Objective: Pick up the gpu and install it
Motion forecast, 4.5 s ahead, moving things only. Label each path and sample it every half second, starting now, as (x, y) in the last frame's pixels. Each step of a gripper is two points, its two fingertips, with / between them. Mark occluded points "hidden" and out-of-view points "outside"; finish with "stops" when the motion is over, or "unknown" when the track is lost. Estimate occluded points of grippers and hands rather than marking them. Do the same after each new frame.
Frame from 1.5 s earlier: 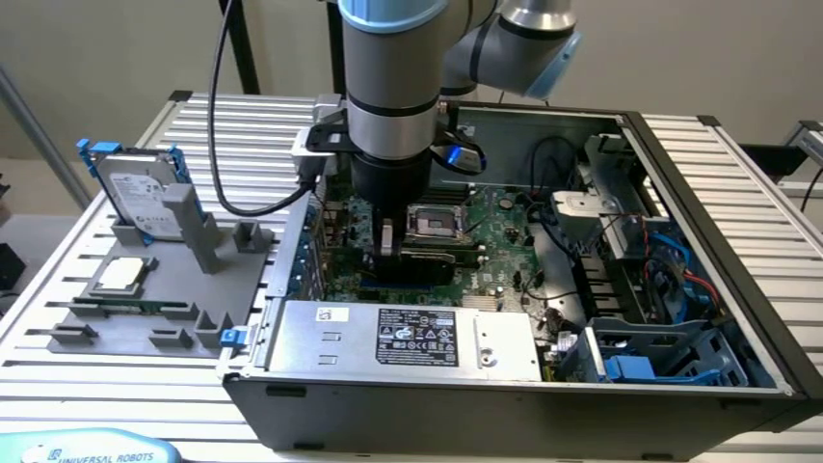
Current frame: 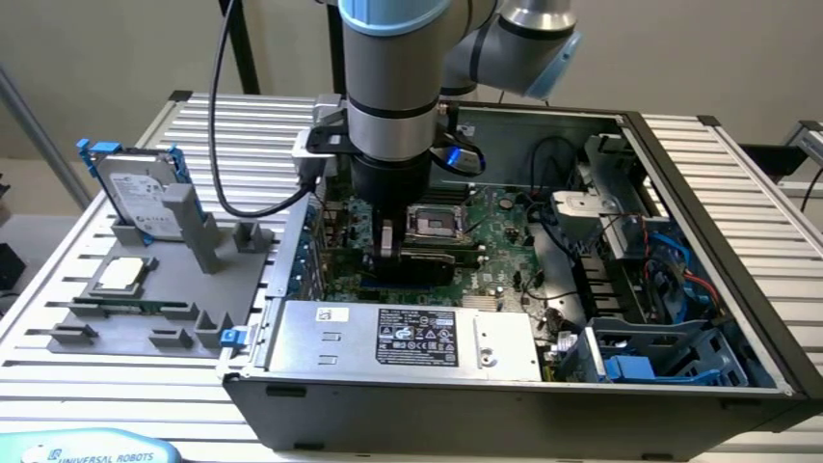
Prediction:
gripper: (389, 262)/(388, 273) (389, 263)/(388, 274) (389, 264)/(388, 275) (389, 264)/(388, 275) (389, 262)/(388, 277) (389, 255)/(388, 275) (390, 243)/(389, 264) (392, 231)/(391, 251) (394, 229)/(393, 233) (394, 230)/(393, 231)

